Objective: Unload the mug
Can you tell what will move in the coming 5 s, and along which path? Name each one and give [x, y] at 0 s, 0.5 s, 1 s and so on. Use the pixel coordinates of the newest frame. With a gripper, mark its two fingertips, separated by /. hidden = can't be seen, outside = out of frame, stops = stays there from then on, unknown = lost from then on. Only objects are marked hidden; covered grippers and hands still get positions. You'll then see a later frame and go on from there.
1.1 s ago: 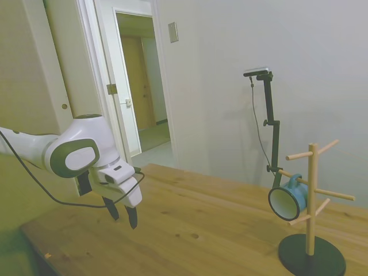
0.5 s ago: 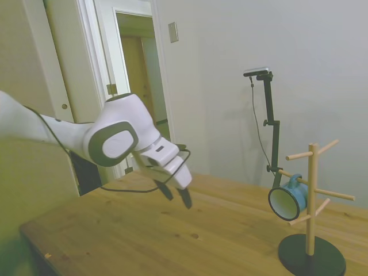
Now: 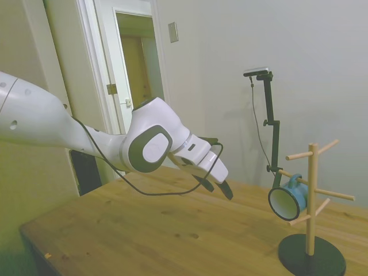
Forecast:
blue enamel mug: [289, 199] [289, 199] [289, 199] [289, 199] [289, 199] [290, 198] [290, 197] [286, 193] [268, 184] [242, 176] [206, 172]
gripper: [229, 197]/[212, 190] [259, 195]/[241, 187] [273, 199]/[254, 189] [287, 199]/[267, 188] [292, 203]/[272, 191] [286, 199]/[274, 193] [281, 196]/[278, 194] [276, 191]/[276, 191] [260, 181]/[260, 181] [229, 171]/[229, 171] [196, 170]/[196, 170]

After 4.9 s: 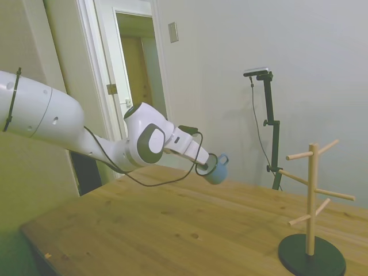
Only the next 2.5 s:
blue enamel mug: [212, 168] [181, 185] [187, 201] [189, 206] [190, 210] [192, 214]
gripper: [203, 168]/[203, 168] [175, 181]/[175, 181] [179, 198]/[179, 198] [183, 208]/[183, 208] [183, 211]/[183, 211] [185, 211]/[184, 211]

